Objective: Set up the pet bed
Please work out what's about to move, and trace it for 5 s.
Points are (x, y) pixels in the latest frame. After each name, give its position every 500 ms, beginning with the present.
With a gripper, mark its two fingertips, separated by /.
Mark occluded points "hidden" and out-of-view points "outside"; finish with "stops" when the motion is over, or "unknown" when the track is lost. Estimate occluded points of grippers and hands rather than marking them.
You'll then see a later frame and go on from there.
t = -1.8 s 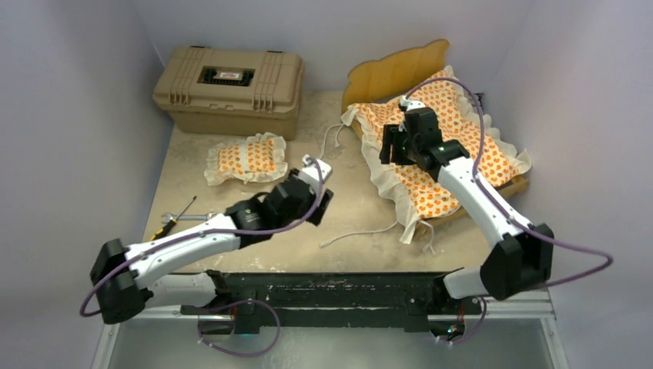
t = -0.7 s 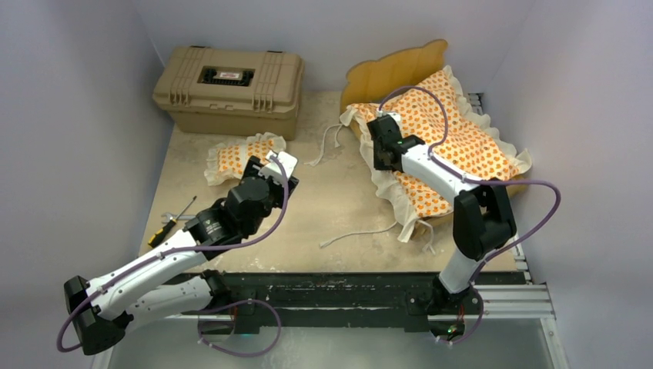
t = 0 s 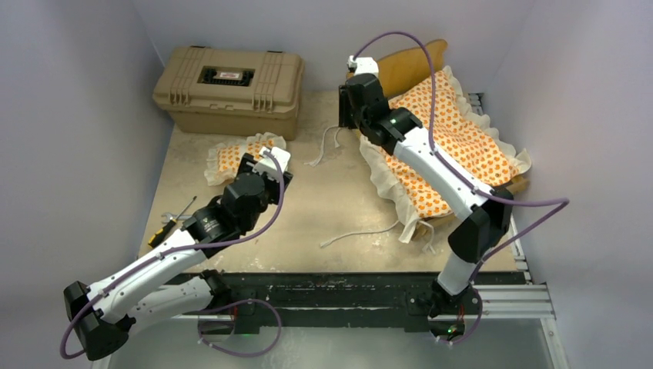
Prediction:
robot's left gripper: (257, 165)/(279, 175) (254, 164)/(276, 174) (253, 164)/(275, 174) (253, 164)/(275, 174) (254, 164)/(276, 174) (254, 164)/(276, 174) (279, 167)/(301, 179) (279, 167)/(300, 179) (271, 163)/(294, 175) stops
robot's right gripper: (344, 114)/(357, 113) (352, 134)/(359, 132) (361, 127)/(367, 125) (365, 129)/(365, 129) (368, 109)/(381, 107) (356, 122)/(371, 117) (387, 132)/(415, 132) (412, 171)/(437, 182) (480, 174)/(489, 199) (474, 193)/(473, 217) (470, 196)/(470, 208)

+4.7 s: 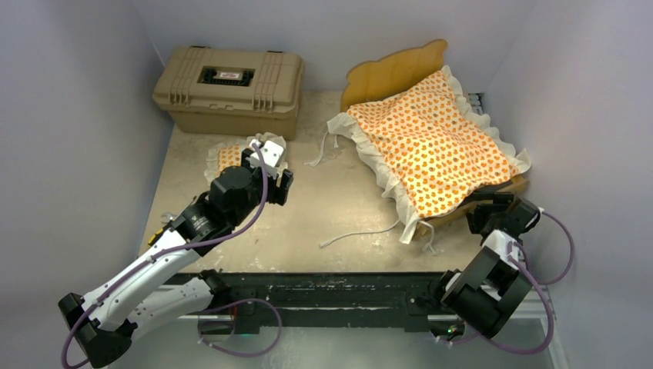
wooden pet bed frame: (428, 136) (428, 132) (419, 136) (412, 142) (410, 144) (410, 144) (410, 144) (404, 137) (389, 132) (388, 132) (379, 132)
large orange-patterned ruffled cushion: (428, 150) (427, 145) (418, 149) (409, 156) (407, 157) (407, 157) (407, 156) (402, 148) (387, 142) (386, 142) (375, 142)
robot's left gripper: (270, 165)/(292, 177) (269, 165)/(292, 177) (269, 165)/(291, 177) (273, 167)/(295, 179) (271, 166)/(293, 178) (265, 165)/(287, 175) (251, 161)/(274, 168) (246, 160)/(270, 166) (235, 158)/(260, 163) (238, 158)/(263, 163) (246, 159)/(270, 166)
robot's right gripper: (470, 191)/(468, 212) (468, 192)/(468, 207) (447, 193)/(449, 208) (434, 204)/(442, 227) (439, 173)/(462, 191) (359, 220)/(389, 219) (357, 257)/(387, 255) (332, 240)/(360, 233) (293, 212)/(320, 198) (439, 145)/(465, 160) (419, 184)/(442, 200)

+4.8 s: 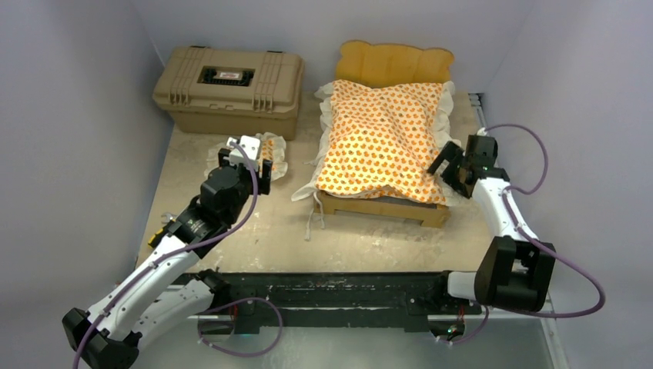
wooden pet bed frame: (388, 132) (361, 133) (360, 135) (359, 136) (359, 136) (344, 148) (330, 157) (318, 165) (314, 168) stops
large orange-patterned ruffled cushion: (386, 142) (353, 142) (351, 148) (351, 149) (351, 150) (337, 162) (321, 170) (307, 177) (299, 179) stops
small orange-patterned pillow: (246, 159) (245, 159) (241, 157) (240, 157) (240, 157) (226, 152) (215, 150) (207, 149) stops
robot's left gripper: (244, 159)/(269, 165) (249, 160)/(273, 168) (257, 176)/(282, 178) (271, 190)/(295, 186) (272, 193)/(296, 189) (260, 183)/(286, 180) (275, 174)/(300, 178) (328, 186)/(349, 199) (358, 197)/(370, 209) (355, 186)/(356, 187) (346, 169)/(347, 170)
robot's right gripper: (430, 171)/(453, 187) (365, 209)/(388, 216) (385, 133)/(416, 141) (428, 72)/(456, 66) (416, 77)/(431, 67) (420, 98)/(421, 97) (405, 133)/(406, 133) (392, 141)/(410, 138) (408, 157)/(431, 160) (397, 179)/(416, 181) (385, 201)/(396, 201)

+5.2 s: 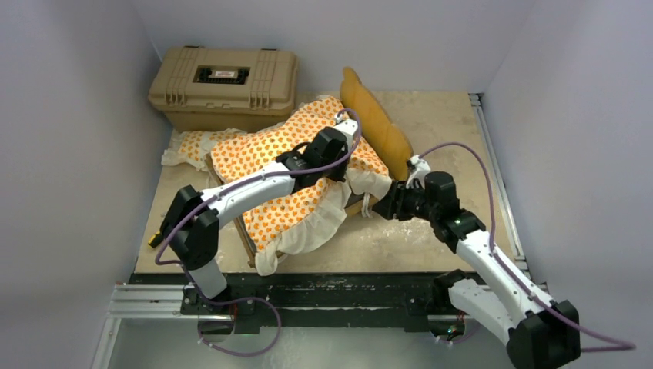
robot's left gripper: (345, 168)/(346, 169) (337, 163)/(338, 163) (337, 164)/(338, 164) (322, 165)/(323, 165) (311, 163)/(313, 164) (310, 168)/(311, 168) stops
robot's right gripper: (373, 207)/(383, 206) (358, 209)/(369, 207) (372, 198)/(372, 198) (400, 166)/(400, 166) (406, 182)/(424, 184) (387, 198)/(404, 200) (369, 206)/(381, 206) (365, 212)/(376, 212) (367, 216)/(379, 216) (368, 210)/(369, 210) (400, 178)/(400, 178)

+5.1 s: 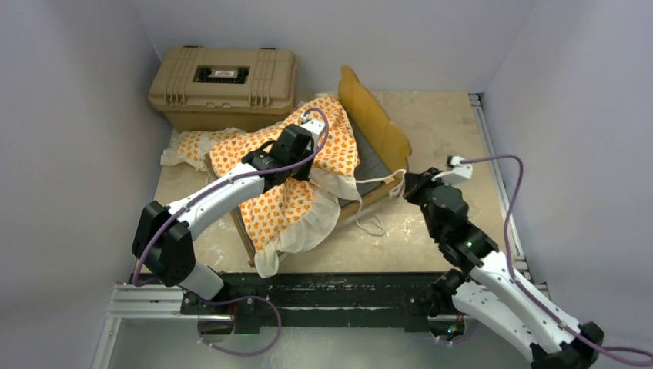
robot's left gripper: (306, 168)/(307, 169) (305, 170)/(306, 170) (306, 155)/(321, 165) (353, 147)/(364, 159) (380, 153)/(385, 167) (384, 157)/(385, 158) (380, 152)/(382, 159) (381, 156)/(383, 169) (389, 159)/(389, 167) (386, 156)/(386, 158) (375, 153)/(376, 155)
robot's right gripper: (406, 173)/(406, 173) (400, 164)/(400, 164) (389, 162)/(389, 162) (386, 158)/(386, 158) (387, 157)/(387, 157) (388, 158)/(388, 158) (391, 161)/(391, 161) (390, 161)/(390, 161) (388, 160)/(388, 160) (389, 161)/(397, 160) (397, 162)/(413, 164)

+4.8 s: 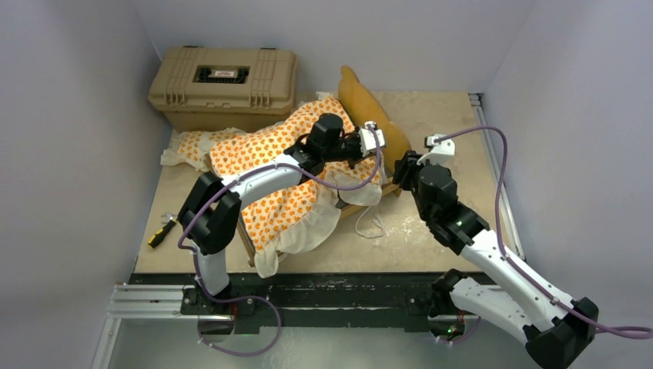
robot's left gripper: (378, 151)/(378, 153) (387, 163)/(388, 164) (382, 154)/(382, 156) (382, 156)/(382, 157) (378, 152)/(379, 154) (380, 155)/(380, 156) (381, 157)/(381, 158) (376, 168)/(376, 169) stops
robot's right gripper: (397, 160)/(411, 162) (399, 166)/(418, 172) (394, 180)/(415, 190) (390, 182)/(409, 194) (389, 178)/(409, 190) (385, 179)/(405, 191) (384, 179)/(403, 193) (385, 178)/(406, 195) (389, 167)/(412, 183) (394, 178)/(417, 194) (387, 180)/(410, 194)

